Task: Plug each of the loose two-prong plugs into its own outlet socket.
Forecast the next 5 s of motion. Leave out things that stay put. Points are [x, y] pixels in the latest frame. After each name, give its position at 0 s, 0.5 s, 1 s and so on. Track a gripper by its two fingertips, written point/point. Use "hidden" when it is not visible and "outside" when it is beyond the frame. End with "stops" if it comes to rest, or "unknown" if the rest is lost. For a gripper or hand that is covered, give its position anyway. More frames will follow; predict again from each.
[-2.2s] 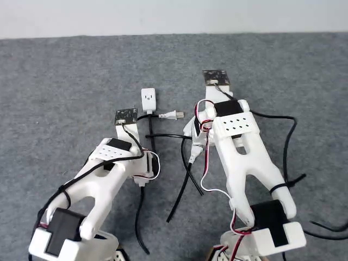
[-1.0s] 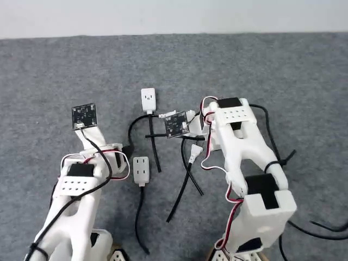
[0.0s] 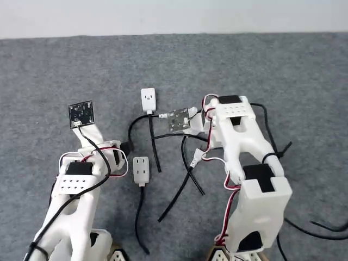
white two-prong plug with short black cord: [220, 147] [222, 145] [222, 145] [222, 142] [208, 131] [165, 159] [167, 165] [173, 159] [163, 158] [157, 165] [153, 175]
plain white socket block with cord: [194, 126] [194, 126] [195, 123] [197, 119] stops
left gripper: [101, 156]/[129, 146] [101, 156]/[129, 146] [101, 156]/[129, 146] [100, 155]/[128, 146] [100, 154]/[125, 148] [107, 158]/[122, 162] [122, 174]/[132, 183] [91, 157]/[107, 158] [84, 152]/[99, 153] stops
right gripper: [219, 138]/[220, 151] [222, 139]/[222, 151] [224, 140]/[221, 151] [225, 138]/[219, 146] [213, 127]/[203, 132] [170, 155]/[161, 160] [171, 156]/[163, 163] [176, 151]/[166, 155] [167, 151]/[158, 156] [162, 158]/[152, 163] [157, 162]/[145, 168]

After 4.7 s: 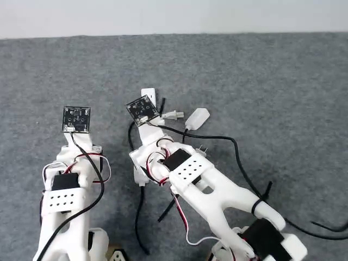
white two-prong plug with short black cord: [152, 166] [153, 180] [155, 183] [155, 183] [155, 183] [155, 183] [154, 182] [155, 182] [156, 182] [157, 182] [160, 182]
left gripper: [84, 152]/[99, 153] [84, 152]/[99, 153] [87, 151]/[102, 154] [93, 161]/[107, 164] stops
right gripper: [157, 161]/[147, 166] [156, 162]/[144, 170] [156, 161]/[143, 169] [158, 163]/[144, 171] [158, 172]/[145, 178] [159, 177]/[146, 183] [158, 180]/[143, 187] [159, 180]/[146, 186] [161, 179]/[149, 185] [162, 179]/[152, 184] [165, 179]/[155, 183]

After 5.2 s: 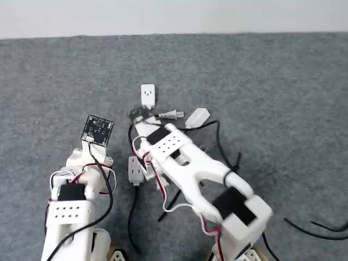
white two-prong plug with short black cord: [162, 182] [161, 162] [154, 167] [155, 166] [150, 166] [141, 166] [139, 166] [137, 165] stops
left gripper: [95, 163]/[108, 166] [98, 159]/[111, 164] [113, 169]/[123, 176] [115, 173]/[123, 182] [98, 163]/[110, 169] [84, 159]/[97, 162] stops
right gripper: [166, 178]/[157, 183] [166, 158]/[156, 163] [159, 164]/[150, 170] [159, 163]/[151, 170] [154, 162]/[145, 168] [146, 162]/[137, 169] [144, 161]/[135, 168] stops

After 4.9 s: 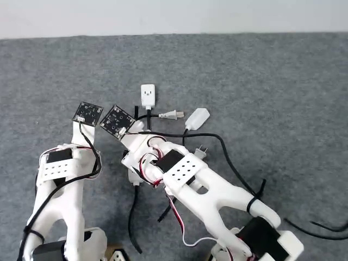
white two-prong plug with short black cord: [136, 164] [138, 164] [140, 170] [141, 169] [141, 168] [146, 161] [208, 132] hidden hidden hidden [312, 178]
white outlet socket with wavy cord: [136, 170] [138, 170] [139, 172] [140, 172] [140, 172] [145, 166] [203, 140] hidden hidden hidden [306, 183]
left gripper: [84, 159]/[97, 162] [84, 159]/[97, 162] [84, 159]/[97, 162] [77, 158]/[90, 160] [51, 158]/[64, 154] [47, 157]/[60, 152] [51, 154]/[65, 150] [59, 149]/[73, 145] [66, 143]/[82, 140] [91, 129]/[109, 126] [127, 109]/[147, 107]
right gripper: [141, 160]/[133, 167] [142, 160]/[134, 167] [145, 166]/[136, 173] [149, 169]/[135, 177] [148, 171]/[130, 175] [152, 166]/[138, 169] [211, 138]/[198, 140] [267, 147]/[254, 145] [319, 166]/[306, 161] [319, 172]/[305, 167] [284, 169]/[268, 165]

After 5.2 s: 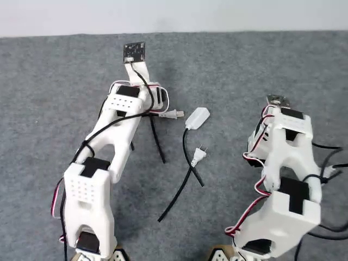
white two-prong plug with short black cord: [312, 178] [316, 177] [320, 176] stops
white outlet socket with wavy cord: [306, 183] [310, 183] [313, 182] stops
white outlet socket with straight cord: [147, 95] [147, 95] [147, 95] [147, 95] [147, 95] [147, 95] [147, 95] [147, 95] [147, 95] [146, 99] [144, 104]
white two-prong plug with curved cord: [171, 115] [171, 115] [171, 115] [171, 115] [171, 115] [171, 115] [171, 115] [171, 115] [171, 115] [170, 119] [170, 124]
left gripper: [141, 101]/[163, 99] [133, 99]/[153, 97] [126, 97]/[143, 95] [126, 98]/[143, 97] [128, 99]/[144, 99] [127, 98]/[144, 97] [109, 88]/[126, 83] [133, 106]/[152, 106] [141, 119]/[159, 117] [139, 127]/[153, 125] [137, 137]/[148, 137]

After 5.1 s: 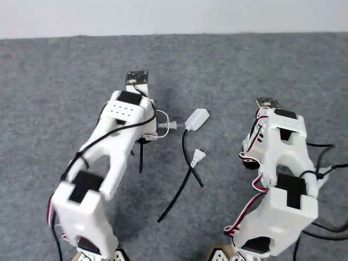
white outlet socket with straight cord: [144, 105] [142, 122] [139, 139] [137, 152] hidden [131, 150] [129, 149] stops
white two-prong plug with curved cord: [170, 126] [171, 136] [172, 147] [173, 156] stops
left gripper: [136, 139]/[147, 140] [123, 150]/[140, 151] [109, 161]/[133, 162] [105, 166]/[133, 167] [131, 149]/[153, 152] [121, 153]/[138, 155] [117, 148]/[135, 149] [90, 158]/[107, 155] [75, 170]/[90, 165] stops
right gripper: [266, 169]/[248, 166] [266, 169]/[248, 166] [266, 169]/[248, 166] [266, 169]/[248, 166] [266, 169]/[248, 166] [266, 169]/[248, 166] [266, 169]/[247, 166] [247, 160]/[234, 165] [203, 163]/[202, 177] [182, 159]/[184, 175] [170, 154]/[174, 169]

